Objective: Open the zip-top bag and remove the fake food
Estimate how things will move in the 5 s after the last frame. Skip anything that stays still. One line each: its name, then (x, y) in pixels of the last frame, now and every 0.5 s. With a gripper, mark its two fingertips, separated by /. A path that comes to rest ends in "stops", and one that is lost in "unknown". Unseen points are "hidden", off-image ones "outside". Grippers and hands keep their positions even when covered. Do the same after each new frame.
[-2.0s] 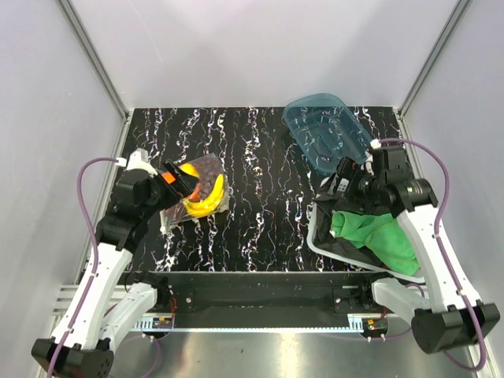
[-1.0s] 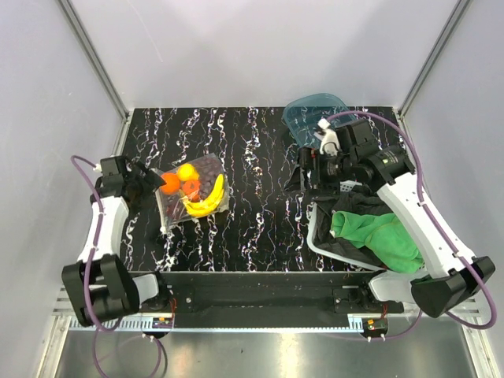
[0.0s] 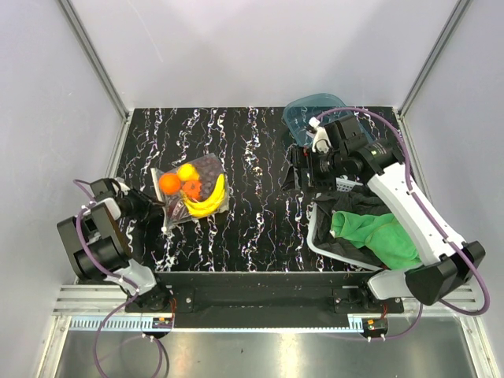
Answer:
clear zip-top bag: (192, 191) (195, 189) (208, 189) (214, 202) (220, 201) (226, 209) (226, 209) (225, 209) (225, 212) (225, 218) (225, 218)
fake orange: (169, 183) (175, 181) (195, 177) (207, 187) (216, 187) (219, 194) (220, 197) (218, 204) (218, 210) (219, 217) (218, 219)
dark red fake apple: (176, 209) (183, 206) (211, 203) (223, 211) (232, 213) (240, 210) (249, 209) (251, 213) stops
yellow fake bananas: (208, 200) (215, 198) (230, 200) (228, 224) (234, 227) (238, 224) (240, 221) stops
yellow fake lemon: (187, 172) (189, 171) (200, 171) hidden hidden hidden (202, 198) (202, 203) (200, 210) (202, 220) (202, 222)
small red-orange fake fruit: (192, 189) (195, 187) (214, 191) (210, 207) (216, 209) (223, 214) (230, 217) (231, 219) (234, 220) (236, 227) (235, 228)
purple fake grapes: (208, 172) (211, 171) (220, 176) hidden hidden hidden hidden hidden hidden hidden hidden
robot's left gripper: (161, 208)/(163, 204) (171, 195)/(171, 195) (192, 190)/(192, 190) (208, 186)/(208, 186) (222, 187)/(222, 187) (215, 193)/(225, 180) (223, 167)/(239, 178) (243, 192)/(249, 206) (244, 205)/(244, 205) stops
robot's right gripper: (282, 190)/(305, 191) (277, 185)/(299, 187) (269, 194)/(289, 189) (242, 227)/(252, 209) (233, 217)/(242, 203) (247, 205)/(247, 205) (255, 203)/(255, 203) (255, 206)/(255, 206) (253, 205)/(259, 195) (261, 211)/(266, 202) (261, 206)/(261, 206)

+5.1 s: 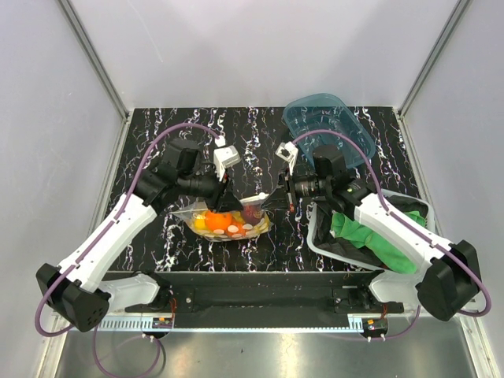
clear zip-top bag: (225, 218) (225, 221) (225, 221) (225, 221) (225, 220) (229, 217) (240, 213) stops
fake orange: (218, 219) (217, 222) (217, 221) (218, 222) (219, 220) (224, 219) (235, 216) stops
dark red fake apple: (252, 213) (251, 216) (250, 215) (251, 216) (252, 214) (256, 206) (260, 194) (256, 192) stops
yellow fake bananas: (243, 221) (243, 222) (243, 221) (243, 222) (243, 221) (246, 214) (251, 206) stops
yellow fake lemon: (202, 222) (201, 224) (201, 223) (201, 224) (202, 224) (207, 226) (220, 231) stops
small red-orange fake fruit: (235, 228) (235, 230) (234, 228) (235, 229) (236, 228) (242, 224) (251, 216) stops
robot's left gripper: (241, 202)/(244, 207) (261, 190)/(265, 197) (265, 192)/(267, 197) (262, 196)/(266, 202) (263, 198)/(263, 198) (245, 200)/(246, 200) (215, 222)/(216, 223) (206, 219)/(220, 223) (227, 182)/(235, 185) (231, 191)/(237, 194) (232, 200)/(238, 203)
robot's right gripper: (261, 206)/(261, 206) (260, 209)/(260, 209) (259, 208)/(259, 208) (260, 208)/(260, 208) (260, 207)/(260, 207) (265, 196)/(265, 196) (271, 179)/(271, 179) (263, 175)/(263, 175) (259, 179)/(259, 179) stops

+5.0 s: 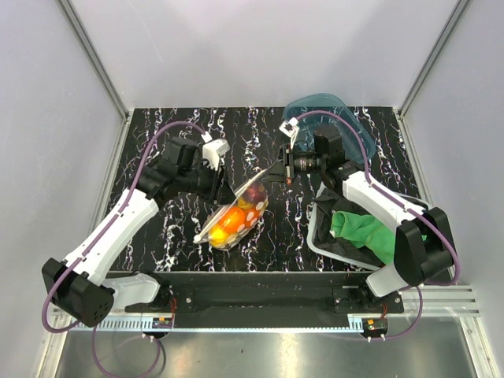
clear zip-top bag: (237, 213) (240, 211) (250, 213) (250, 213) (251, 216) (248, 220) (245, 220) stops
fake orange: (232, 219) (236, 217) (256, 220) (257, 217) (261, 219) (264, 226) (258, 231) (252, 230) (255, 226) (258, 223) (261, 224)
dark red fake apple: (254, 193) (256, 190) (264, 188) (262, 185) (261, 186) hidden hidden (259, 197) (264, 198) hidden hidden
yellow fake bananas: (247, 206) (250, 206) (254, 204) (253, 202) (250, 204) (245, 207) (236, 209) (229, 209) (228, 209) (222, 209) (222, 208)
yellow fake lemon: (219, 235) (224, 234) (239, 235) (241, 235) (241, 234) (239, 234) (233, 235) (227, 232) (231, 232) (236, 233) (241, 234)
purple fake grapes: hidden hidden (234, 234) (235, 234) (234, 235) (229, 234) (221, 233) (215, 230) (217, 231) (221, 232) (223, 232)
robot's left gripper: (231, 198)/(237, 201) (241, 197)/(241, 197) (253, 192)/(253, 192) (252, 188)/(252, 188) (252, 187)/(252, 187) (252, 188)/(252, 188) (252, 191)/(252, 191) (248, 194)/(248, 194) (252, 193)/(252, 193) (257, 195)/(257, 195) (261, 201)/(261, 201)
robot's right gripper: (259, 179)/(259, 179) (258, 174)/(265, 174) (274, 174)/(288, 172) (261, 198)/(262, 197) (255, 211)/(264, 207) (254, 226)/(271, 218) (257, 228)/(266, 224) (255, 218)/(258, 217) (253, 204)/(273, 202) (253, 196)/(265, 196) (256, 203)/(273, 204)

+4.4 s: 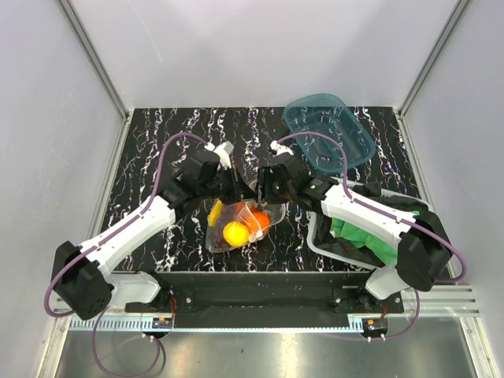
clear zip-top bag: (242, 220) (242, 220) (242, 221) (242, 221) (240, 220) (243, 221) (252, 223) (250, 232) (250, 232) (249, 232) (246, 225)
fake orange: (257, 223) (261, 224) (264, 224) (263, 221) (262, 217) (263, 220) (272, 225) (272, 238) (273, 239) (275, 237) (270, 215)
yellow fake lemon: (235, 233) (240, 234) (245, 235) (247, 234) (247, 232) (246, 233) (251, 237) (252, 246) (252, 247) (251, 248) (247, 242)
small red-orange fake fruit: (245, 211) (245, 212) (246, 212) (244, 212) (240, 210) (243, 213) (256, 220) (251, 225) (251, 226) (252, 226) (254, 223)
purple fake grapes: (220, 232) (223, 232) (225, 232) (224, 230) (224, 228) (225, 230) (233, 236) (231, 242) (230, 242) (228, 242) (225, 239)
robot's left gripper: (257, 195)/(257, 195) (261, 198)/(261, 198) (263, 201)/(263, 201) (264, 197)/(264, 197) (262, 197)/(262, 197) (265, 194)/(265, 194) (264, 197)/(264, 197) (266, 213)/(266, 213) (265, 216)/(265, 216) (265, 213)/(265, 213) (253, 202)/(253, 202)
robot's right gripper: (253, 197)/(265, 196) (255, 200)/(272, 201) (259, 212)/(281, 213) (257, 206)/(277, 207) (255, 202)/(264, 201) (254, 203)/(259, 201) (254, 213)/(269, 210) (261, 230)/(281, 230) (262, 237)/(283, 237) (265, 240)/(282, 239) (258, 215)/(275, 213)

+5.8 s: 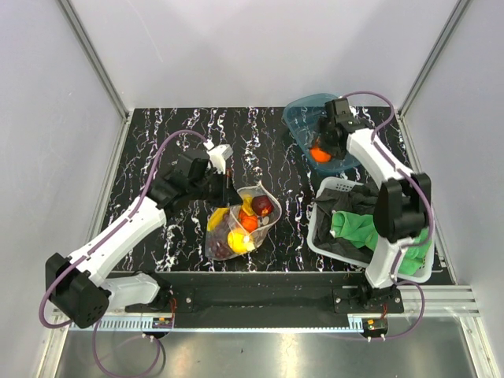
yellow fake bananas: (224, 213) (224, 213) (224, 213) (224, 213) (223, 213) (219, 213) (215, 213) stops
yellow fake lemon: (239, 240) (239, 239) (239, 239) (241, 239) (245, 239) (248, 237) (250, 235) (250, 233) (250, 232) (248, 234) (245, 235)
small red-orange fake fruit: (248, 221) (247, 220) (248, 221) (249, 221) (250, 220) (246, 218) (241, 217) (236, 216) (236, 215) (238, 217) (239, 218)
robot's left gripper: (242, 201)/(242, 201) (242, 199)/(242, 199) (244, 199)/(244, 199) (246, 200)/(246, 200) (251, 199)/(251, 199) (255, 201)/(255, 201) (252, 198)/(252, 198) (248, 202)/(248, 202) (253, 201)/(253, 201) stops
robot's right gripper: (312, 148)/(331, 155) (319, 143)/(342, 149) (295, 163)/(319, 165) (256, 205)/(272, 202) (253, 208)/(273, 204) (256, 206)/(274, 202) (250, 202)/(268, 198) (245, 204)/(259, 200) (251, 200)/(253, 199) (247, 202)/(256, 204) (242, 200)/(257, 210)

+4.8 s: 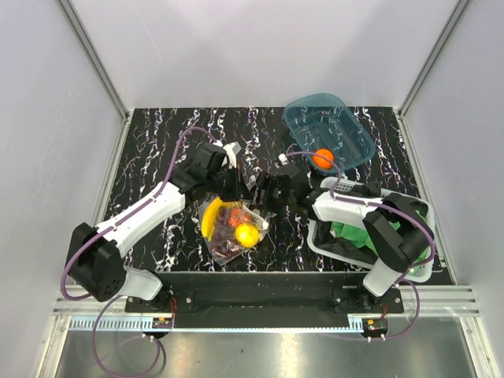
dark red fake apple: hidden (257, 202) hidden hidden (263, 200) (308, 148) (334, 145) (350, 153) stops
yellow fake bananas: (213, 215) (211, 214) (209, 216) (209, 216) (209, 215) (210, 217) (216, 217) (220, 215) (223, 215) (225, 215) (227, 213)
yellow fake lemon: (247, 235) (244, 235) (246, 235) (245, 233) (244, 233) (238, 237) (235, 240) (235, 241) (236, 242) (242, 240) (243, 240)
small red-orange fake fruit: (239, 218) (238, 219) (234, 219) (233, 217) (234, 217) (239, 219) (243, 222) (246, 224) (249, 225) (252, 228) hidden
purple fake grapes: (223, 235) (221, 236) (221, 237) (221, 234) (219, 232) (215, 237) (213, 242) (214, 243) (217, 243) (222, 243) (222, 243)
robot's left gripper: (253, 198)/(253, 198) (253, 195)/(253, 195) (262, 202)/(262, 202) (259, 200)/(259, 200) (252, 197)/(252, 197) (245, 199)/(245, 199) (242, 201)/(242, 201) (242, 201)/(242, 201) (244, 201)/(244, 201) (247, 199)/(247, 199) (254, 200)/(254, 200)
robot's right gripper: (243, 200)/(257, 206) (242, 198)/(256, 212) (246, 195)/(259, 212) (248, 197)/(257, 206) (257, 193)/(268, 200) (306, 142)/(318, 150) (329, 138)/(344, 148) (330, 143)/(351, 153) (263, 192)/(276, 190) (246, 217)/(258, 216) (244, 233)/(259, 234)

